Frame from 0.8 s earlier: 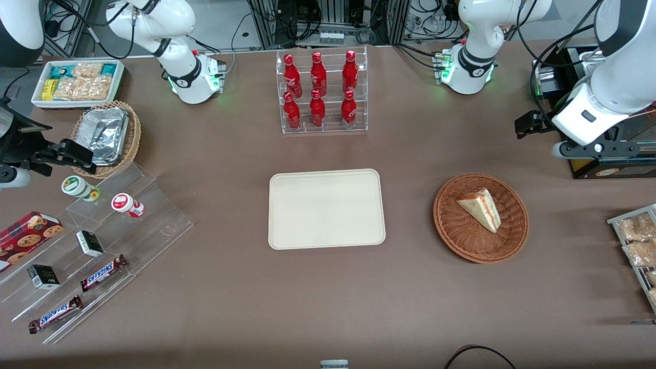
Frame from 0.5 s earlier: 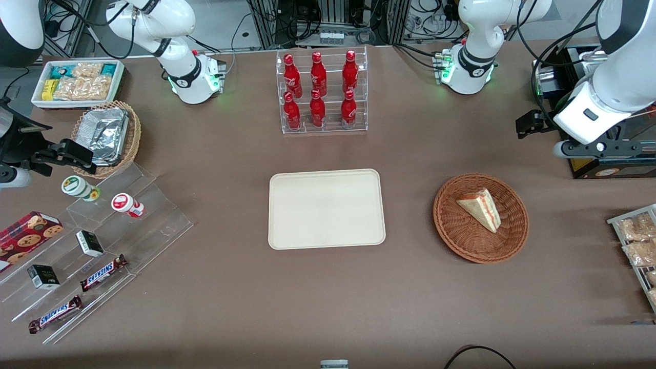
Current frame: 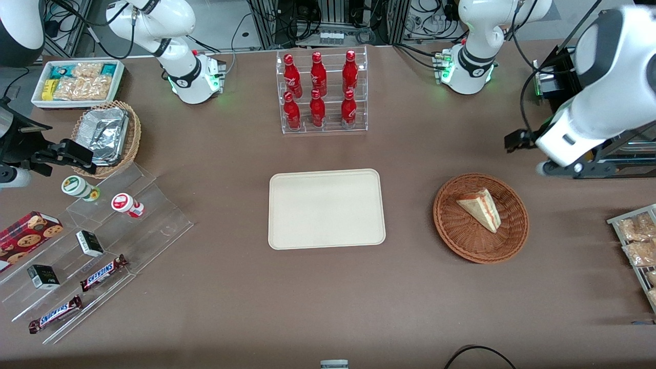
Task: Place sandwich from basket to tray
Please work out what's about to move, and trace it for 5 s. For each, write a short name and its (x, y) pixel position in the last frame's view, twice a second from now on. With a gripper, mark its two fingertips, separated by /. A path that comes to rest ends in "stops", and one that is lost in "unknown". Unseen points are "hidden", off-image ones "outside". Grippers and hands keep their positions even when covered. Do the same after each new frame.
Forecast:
triangular sandwich: (481, 209) (481, 209) (481, 209) (481, 209) (481, 209) (481, 209) (482, 209) (480, 206) (455, 196) hidden (334, 202)
gripper: (510, 149)/(548, 149) (489, 170)/(522, 170) (487, 180)/(518, 179) (486, 199)/(512, 185) (471, 209)/(493, 191) (473, 211)/(494, 194) (473, 208)/(491, 192) (481, 202)/(488, 195) (456, 188)/(461, 185) (395, 180)/(401, 178) (343, 187)/(349, 186)

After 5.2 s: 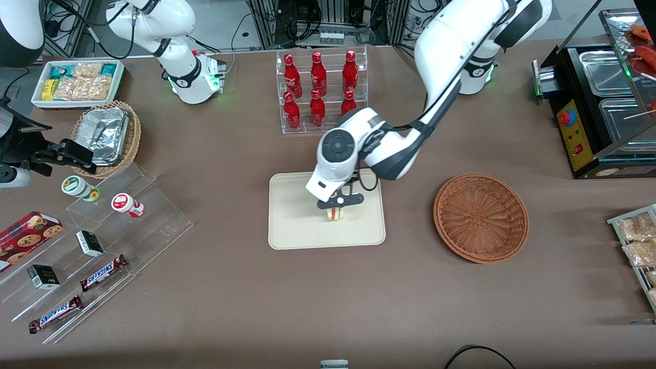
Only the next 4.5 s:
gripper: (332, 188)/(337, 187) (327, 193)/(332, 192) (329, 195)/(333, 194) (321, 198)/(341, 193) (318, 194)/(346, 186) (339, 185)/(370, 179) (412, 199)/(445, 191) (464, 189)/(499, 186) (518, 158)/(557, 159) (540, 139)/(582, 139)

